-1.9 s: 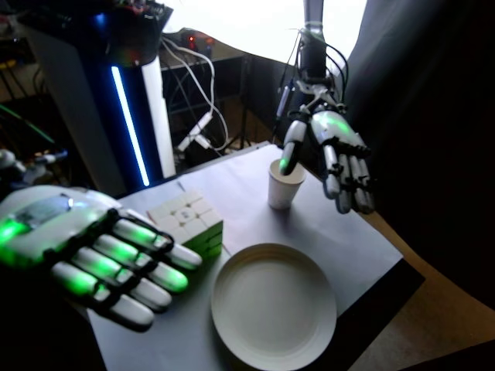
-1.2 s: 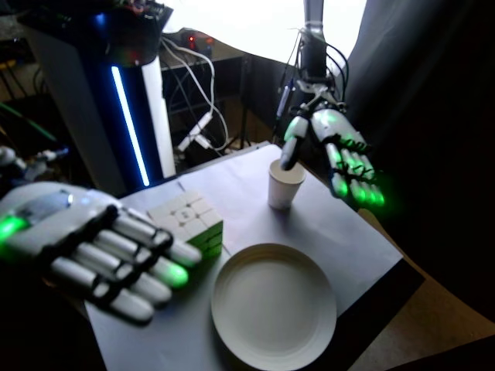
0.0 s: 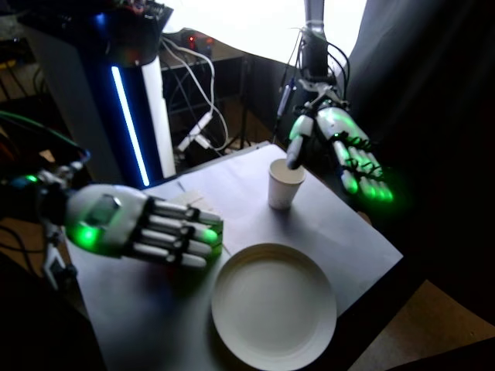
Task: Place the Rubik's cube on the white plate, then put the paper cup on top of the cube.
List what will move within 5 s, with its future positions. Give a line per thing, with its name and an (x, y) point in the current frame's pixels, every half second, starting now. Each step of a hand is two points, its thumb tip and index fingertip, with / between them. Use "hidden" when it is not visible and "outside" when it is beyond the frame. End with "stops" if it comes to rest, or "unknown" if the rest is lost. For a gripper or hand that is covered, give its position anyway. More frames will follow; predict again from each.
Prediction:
Rubik's cube: (187, 231) (190, 231) (194, 229) (218, 224) (262, 272) (276, 291) stops
white paper cup: (285, 184) (285, 184) (285, 184) (285, 184) (285, 184) (285, 184) (285, 184) (285, 184) (284, 184) (277, 186) (271, 189)
left robot hand: (165, 214)/(218, 220) (172, 215)/(225, 230) (176, 210)/(225, 224) (197, 201)/(251, 217) (237, 246)/(306, 274) (252, 254)/(317, 298) (232, 225)/(297, 248) (174, 211)/(234, 228) (147, 225)/(194, 236) stops
right robot hand: (292, 167)/(353, 192) (292, 168)/(352, 192) (292, 169)/(354, 193) (295, 170)/(357, 193) (294, 169)/(357, 198) (297, 171)/(351, 195) (296, 163)/(352, 187) (280, 148)/(336, 162) (262, 141)/(310, 155) (269, 153)/(303, 176) (275, 165)/(296, 196)

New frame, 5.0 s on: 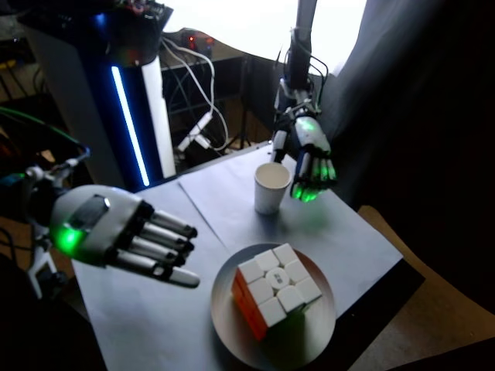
white paper cup: (271, 189) (271, 189) (271, 189) (271, 189) (270, 188) (270, 188) (289, 184) (299, 192) (297, 215) (290, 241) (289, 248)
right robot hand: (275, 165)/(296, 196) (265, 163)/(293, 190) (255, 161)/(290, 184) (248, 160)/(286, 181) (251, 166)/(281, 189) (254, 172)/(277, 198) (270, 168)/(296, 189) (277, 174)/(307, 197) (272, 194)/(307, 225) (263, 219)/(301, 258) (261, 226)/(310, 273)

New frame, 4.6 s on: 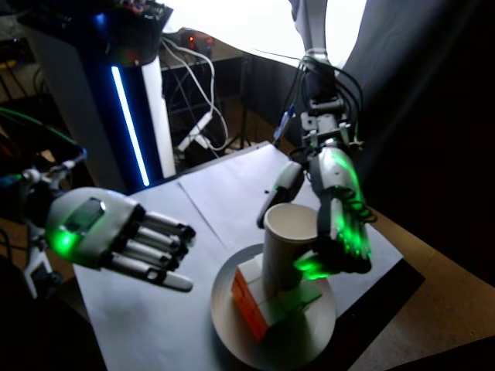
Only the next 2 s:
left robot hand: (146, 224)/(193, 235) (146, 224)/(192, 235) (146, 224)/(191, 236) (141, 223)/(190, 236) (118, 216)/(177, 228)
right robot hand: (261, 224)/(299, 265) (261, 226)/(312, 275) (261, 228)/(325, 284) (263, 202)/(342, 251) (276, 142)/(396, 166)

